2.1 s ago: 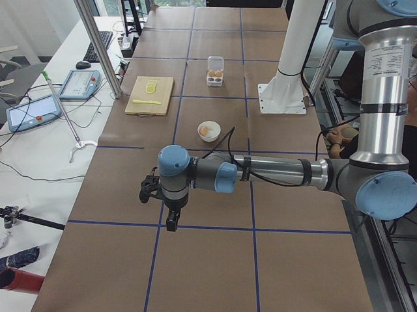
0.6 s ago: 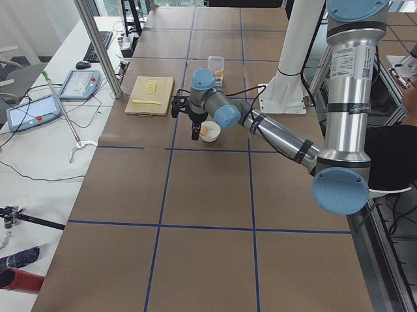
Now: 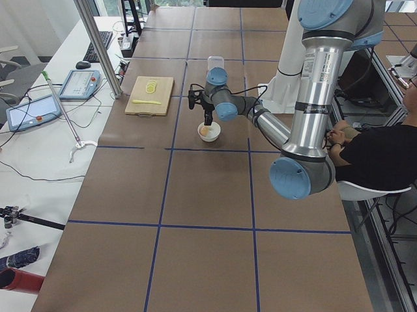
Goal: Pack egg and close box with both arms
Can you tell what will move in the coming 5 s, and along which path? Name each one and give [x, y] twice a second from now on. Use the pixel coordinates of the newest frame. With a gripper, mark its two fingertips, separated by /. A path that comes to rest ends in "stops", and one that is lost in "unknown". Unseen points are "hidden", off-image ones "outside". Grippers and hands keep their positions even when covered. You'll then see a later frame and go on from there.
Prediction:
brown egg: [204, 131] [204, 131] [204, 131] [204, 131] [204, 131] [203, 131] [202, 131] [201, 131] [202, 120] [204, 101] [206, 82]
left gripper: [207, 125]/[208, 123] [209, 129]/[210, 127] [211, 133]/[211, 130] [212, 136]/[212, 133] [211, 137]/[211, 133] [208, 137]/[209, 133] [206, 136]/[207, 133] [205, 136]/[205, 133] [206, 126]/[206, 122] [208, 107]/[208, 104] [209, 89]/[210, 85]

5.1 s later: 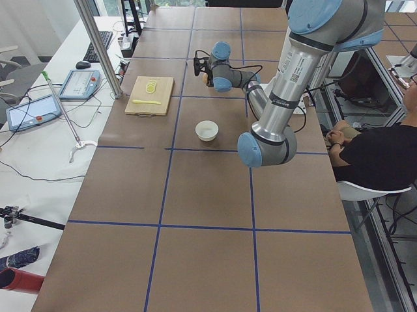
left gripper: [210, 85]/[210, 82] [213, 81]/[213, 78] [214, 79]/[215, 76] [214, 80]/[215, 77] [208, 82]/[209, 79] [199, 84]/[200, 81] [185, 94]/[186, 91] [170, 107]/[171, 104] [158, 120]/[160, 117] [156, 134]/[157, 131] [153, 149]/[155, 146]
right gripper: outside outside outside outside outside [203, 23]/[203, 21] [208, 37]/[209, 35] [215, 55]/[216, 54] [218, 67]/[219, 65] [210, 64]/[211, 62] [203, 61]/[204, 59]

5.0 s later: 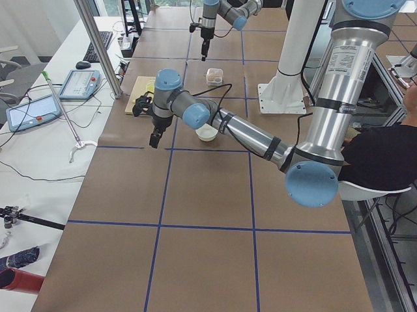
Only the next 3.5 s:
left gripper: [153, 148]/[155, 144] [153, 167]/[155, 163] [153, 187]/[155, 183] [156, 203]/[158, 199] [163, 216]/[165, 212] [170, 229]/[172, 225] stops

